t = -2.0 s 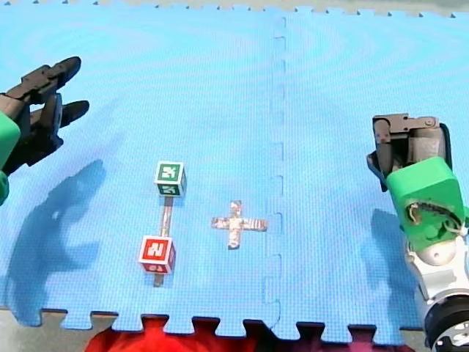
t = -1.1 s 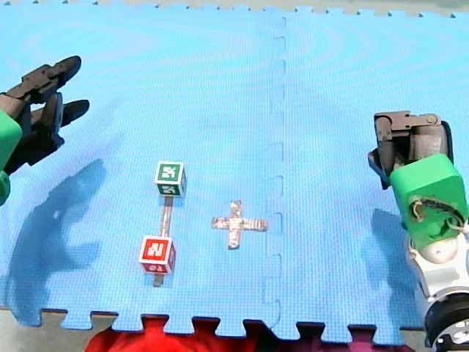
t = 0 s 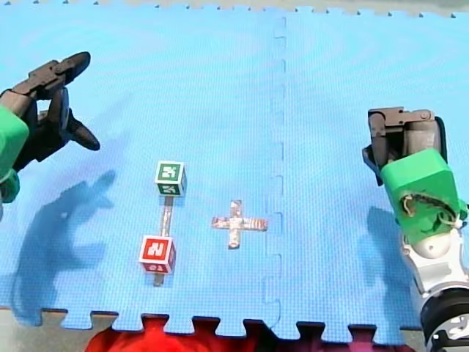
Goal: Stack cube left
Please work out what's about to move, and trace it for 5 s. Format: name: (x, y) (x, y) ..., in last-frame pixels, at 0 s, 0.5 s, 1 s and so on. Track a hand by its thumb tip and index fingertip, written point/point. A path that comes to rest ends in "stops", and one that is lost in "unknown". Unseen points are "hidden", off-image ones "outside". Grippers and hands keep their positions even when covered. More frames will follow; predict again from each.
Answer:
left hand: (64, 89)/(89, 55) (82, 102)/(118, 78) (122, 144)/(145, 103) (109, 160)/(127, 104) (106, 172)/(121, 104) (104, 206)/(135, 146) (105, 223)/(143, 165) (124, 234)/(156, 175) (136, 246)/(167, 189) (130, 271)/(171, 216) (125, 279)/(170, 218)

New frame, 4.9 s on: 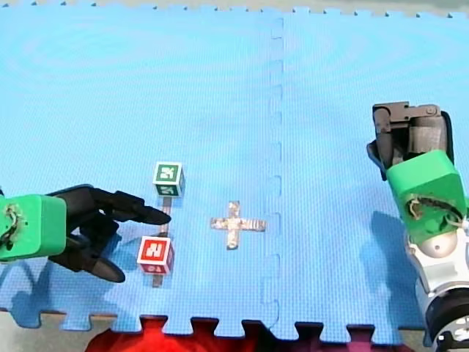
red cube: (158, 255) (158, 255) (161, 256) (170, 257) (171, 257) (169, 259) (171, 259) (173, 259) stops
left hand: (125, 279)/(171, 219) (125, 275)/(168, 211) (139, 257)/(167, 195) (152, 254)/(173, 196) (141, 273)/(177, 219) (112, 295)/(164, 242) (119, 295)/(165, 231) (139, 291)/(172, 219) (160, 287)/(179, 211) (174, 288)/(192, 214) (179, 287)/(198, 219)

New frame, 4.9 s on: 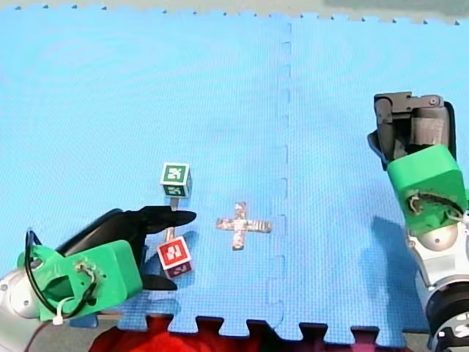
red cube: (174, 259) (177, 261) (180, 263) (192, 246) (208, 224) (214, 222) (216, 219) (217, 205) (217, 195) (220, 191) (227, 194)
left hand: (177, 287)/(196, 216) (184, 287)/(203, 229) (190, 289)/(208, 239) (201, 274)/(224, 221) (215, 254)/(242, 198) (220, 250)/(247, 197) (222, 245)/(244, 196) (224, 230)/(245, 180) (224, 220)/(245, 170) (227, 215)/(248, 165) (234, 219)/(256, 170)
right hand: (385, 170)/(388, 157) (388, 170)/(391, 157) (389, 169)/(393, 157) (386, 171)/(389, 158) (382, 172)/(384, 160) (376, 171)/(378, 160) (371, 168)/(372, 157) (364, 164)/(367, 153) (356, 161)/(360, 151) (349, 157)/(355, 147) (351, 154)/(356, 144)

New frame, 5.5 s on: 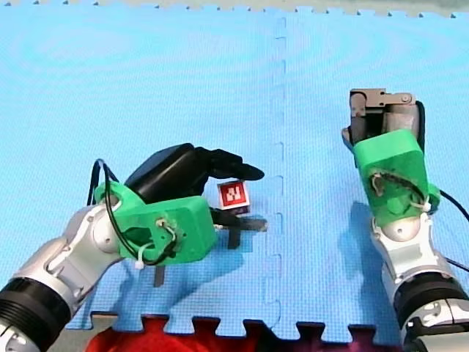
red cube: (234, 198) (230, 205) (224, 215) (223, 220) (224, 220) (222, 221) (216, 224) (212, 227) (211, 227) (211, 227) (216, 228)
left hand: (241, 223)/(264, 175) (235, 229)/(261, 184) (227, 239)/(256, 195) (234, 244)/(255, 200) (238, 243)/(254, 198) (231, 244)/(251, 198) (227, 248)/(250, 202) (227, 255)/(251, 196) (227, 260)/(251, 179) (228, 259)/(250, 170) (235, 263)/(260, 173)
right hand: (353, 152)/(358, 142) (357, 150)/(362, 141) (359, 147)/(364, 138) (358, 146)/(363, 137) (354, 148)/(359, 139) (347, 147)/(352, 139) (341, 146)/(346, 138) stops

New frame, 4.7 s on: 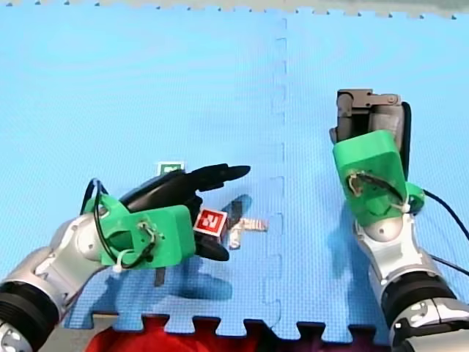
red cube: (211, 227) (218, 228) (232, 234) (245, 240) (248, 242) stops
left hand: (229, 257)/(250, 169) (238, 266)/(265, 175) (196, 251)/(223, 158) (154, 236)/(181, 141) (103, 191)/(114, 88) (107, 172)/(115, 89) (112, 157)/(119, 93) (131, 172)/(145, 118) (147, 191)/(167, 140) (150, 197)/(168, 140) (154, 200)/(167, 140)
right hand: (339, 149)/(344, 140) (339, 146)/(345, 137) (342, 149)/(348, 140) (345, 151)/(350, 142) (354, 155)/(359, 146) (357, 161)/(363, 152) (360, 166)/(366, 157) (365, 164)/(369, 156) (369, 164)/(372, 155) (371, 165)/(375, 157) (375, 169)/(377, 160)

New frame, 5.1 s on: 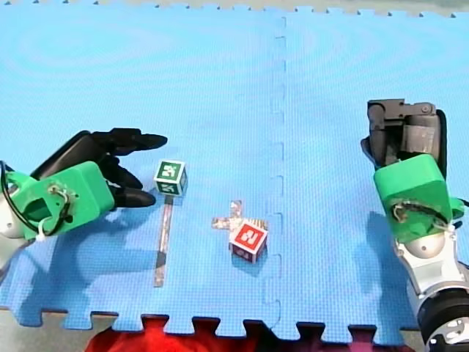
green cube: (171, 178) (171, 178) (171, 178) (171, 178) (171, 178) (171, 178) (171, 179) (167, 188) (163, 197) (164, 183) (166, 168)
left hand: (155, 200)/(167, 140) (153, 203)/(165, 134) (150, 201)/(163, 127) (148, 201)/(168, 131) (150, 206)/(175, 141) (156, 209)/(181, 148) (165, 210)/(186, 155) (163, 210)/(182, 168) (160, 210)/(178, 179) (162, 197)/(181, 164) (164, 183)/(182, 149)
right hand: (376, 169)/(378, 161) (377, 171)/(380, 164) (378, 171)/(381, 165) (376, 169)/(379, 165) (375, 168)/(378, 164) (376, 167)/(379, 165) (377, 168)/(381, 168) (378, 169)/(383, 172) (379, 170)/(384, 176) stops

